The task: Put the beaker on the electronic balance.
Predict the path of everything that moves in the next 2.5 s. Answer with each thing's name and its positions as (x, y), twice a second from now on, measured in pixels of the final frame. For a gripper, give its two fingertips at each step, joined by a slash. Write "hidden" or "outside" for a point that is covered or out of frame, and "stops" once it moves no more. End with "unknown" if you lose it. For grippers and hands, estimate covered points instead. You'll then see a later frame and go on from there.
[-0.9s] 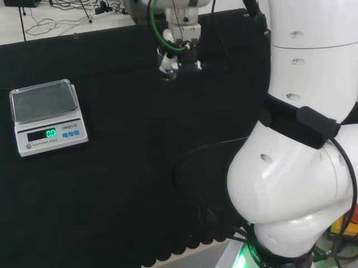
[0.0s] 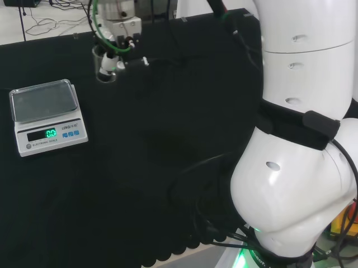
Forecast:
clear glass beaker: (105, 64) (81, 75) (57, 86) (42, 93) stops
robot gripper: (104, 76)/(106, 59) (80, 87)/(82, 69) (56, 98)/(57, 79) (41, 105)/(43, 84) (38, 105)/(46, 83) (35, 105)/(48, 82)

